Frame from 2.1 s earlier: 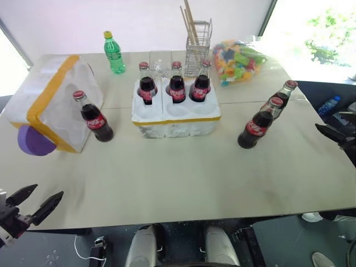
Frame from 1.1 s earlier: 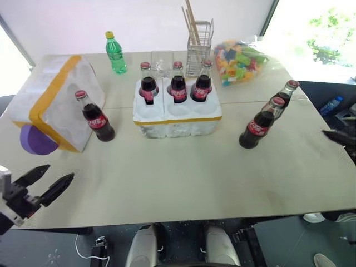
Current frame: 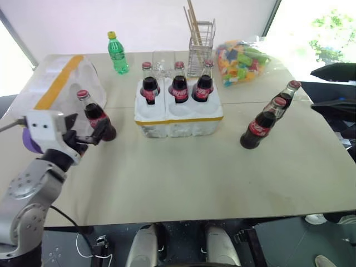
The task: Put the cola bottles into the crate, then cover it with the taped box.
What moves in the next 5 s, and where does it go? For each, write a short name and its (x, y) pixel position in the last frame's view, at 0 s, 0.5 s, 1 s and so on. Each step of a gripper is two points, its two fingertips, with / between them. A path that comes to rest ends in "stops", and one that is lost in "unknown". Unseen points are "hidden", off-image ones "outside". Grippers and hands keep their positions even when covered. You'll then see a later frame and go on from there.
glass cola bottle: (99, 118) (102, 117) (102, 117) (101, 115) (104, 101) (141, 78) (149, 95) (150, 103) stops
left gripper: (77, 114)/(107, 118) (76, 114)/(104, 117) (89, 111)/(113, 115) (96, 107)/(116, 111) (106, 93)/(124, 101) (146, 73)/(161, 83) (152, 87)/(166, 100) (146, 84)/(162, 100) (153, 104)/(162, 126) (168, 123)/(173, 148) (170, 118)/(177, 144)
right gripper: (310, 106)/(310, 73) (296, 110)/(295, 75) (291, 107)/(291, 73) (287, 111)/(287, 78) (282, 115)/(284, 83) (277, 116)/(283, 86) (274, 117)/(283, 89) (276, 117)/(287, 91) (275, 136)/(294, 119) (261, 141)/(284, 132) (250, 128)/(274, 122)

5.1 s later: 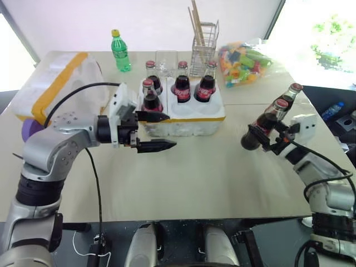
glass cola bottle: (263, 126) (259, 87) (217, 73) (183, 91) (176, 101) (179, 102) stops
glass cola bottle: (278, 108) (273, 108) (272, 107) (271, 107) (271, 107) (275, 108) (275, 108) (276, 107) (264, 83) (237, 58) (222, 82)
white foam box with yellow tape: (59, 99) (55, 101) (53, 102) (51, 103) (52, 102) (56, 100) stops
left gripper: (170, 117)/(177, 144) (164, 115)/(172, 140) (150, 113)/(160, 137) (143, 112)/(156, 135) (146, 111)/(159, 134) (158, 113)/(169, 137) (169, 113)/(179, 137) (172, 112)/(181, 136) (170, 112)/(180, 137) (170, 112)/(180, 137) (167, 113)/(177, 137)
right gripper: (248, 125)/(273, 120) (235, 90)/(256, 83) (195, 79)/(215, 72) (165, 95)/(186, 86) (161, 104)/(181, 91) (221, 110)/(244, 102) (261, 111)/(284, 106) (264, 107)/(284, 103) (246, 84)/(265, 79) (216, 62)/(236, 56) (204, 90)/(224, 83)

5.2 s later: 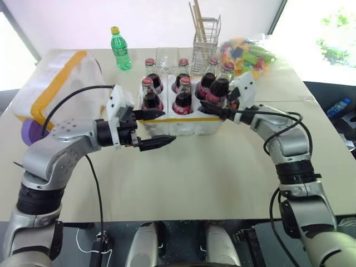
glass cola bottle: (216, 92) (204, 99) (202, 101) (204, 100) (204, 100) (204, 100) (204, 100) (204, 100) (205, 100) (208, 100) (208, 100)
white foam box with yellow tape: (56, 100) (53, 101) (53, 101) (53, 101) (53, 101) (53, 101) (55, 99) (67, 85) (84, 32) (161, 36) (175, 63)
left gripper: (166, 113)/(176, 137) (165, 113)/(175, 137) (131, 108)/(146, 132) (35, 102)/(67, 121) (0, 122)/(25, 141) (14, 121)/(41, 136) (29, 125)/(49, 137) (38, 113)/(55, 123) (54, 64)/(64, 73) (103, 45)/(110, 55) (115, 57)/(119, 67)
right gripper: (200, 101)/(219, 93) (191, 103)/(212, 91) (222, 83)/(242, 68) (237, 107)/(239, 76) (235, 98)/(236, 67) (231, 104)/(235, 75) (228, 107)/(233, 78) (230, 108)/(236, 80) (236, 104)/(244, 79) (240, 101)/(251, 78) (240, 103)/(253, 81)

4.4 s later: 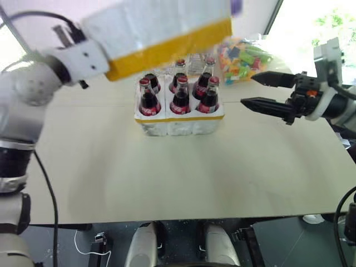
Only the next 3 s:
white foam box with yellow tape: (159, 31) (172, 57) (180, 73) (180, 76) (180, 79) (179, 80) (176, 81)
left gripper: (101, 42)/(108, 53) (112, 55)/(117, 64) (120, 65)/(123, 75) (123, 74)/(126, 86) (124, 78)/(126, 98) (92, 60)/(108, 92) (79, 93)/(90, 117)
right gripper: (240, 101)/(251, 77) (240, 103)/(252, 81) (241, 106)/(254, 84) (242, 109)/(255, 88) (242, 110)/(256, 90) (245, 114)/(259, 95) (249, 116)/(262, 97)

